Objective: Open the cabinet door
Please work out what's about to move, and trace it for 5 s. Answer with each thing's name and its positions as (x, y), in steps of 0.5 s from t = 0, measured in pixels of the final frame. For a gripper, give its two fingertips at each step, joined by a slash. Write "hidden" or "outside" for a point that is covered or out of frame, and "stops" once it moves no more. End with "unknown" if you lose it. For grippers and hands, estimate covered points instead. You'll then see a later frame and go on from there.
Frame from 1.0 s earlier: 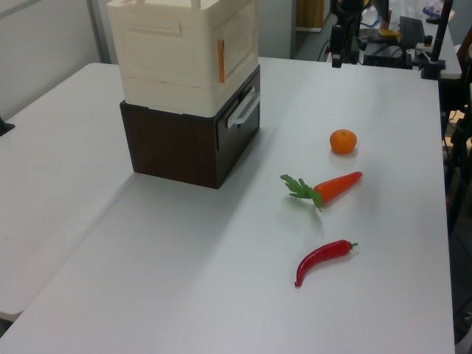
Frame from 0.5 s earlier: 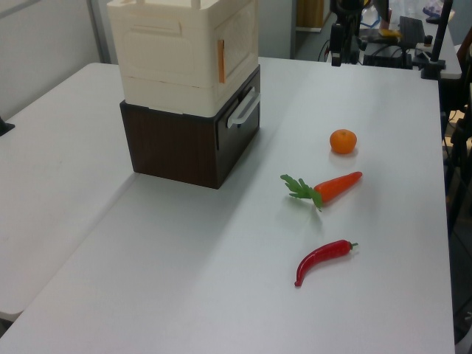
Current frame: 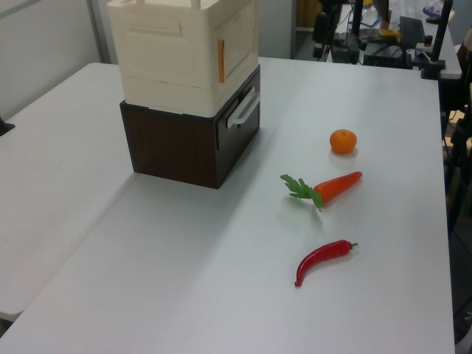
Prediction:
gripper: (329, 47)/(320, 59) (274, 48)/(262, 60) (241, 52)/(228, 66) (228, 60)/(221, 69) (230, 70)/(227, 74) (231, 69)/(229, 71) (235, 67)/(227, 74) (232, 67)/(226, 74) (233, 66)/(225, 74) (225, 64)/(220, 70) (224, 68)/(222, 71)

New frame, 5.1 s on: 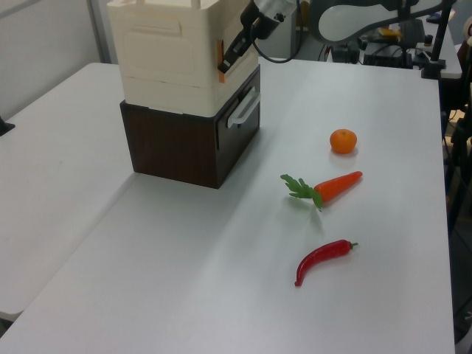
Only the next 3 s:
cream cabinet door with copper handle: (235, 45) (240, 46) (247, 46) (251, 46) (254, 46) (264, 45) (287, 41)
gripper: (224, 68)/(222, 71) (236, 70)/(234, 72) (263, 63)/(252, 77) (268, 18)/(253, 31) (242, 14)/(226, 25) (253, 29)/(238, 43) (282, 27)/(271, 43)

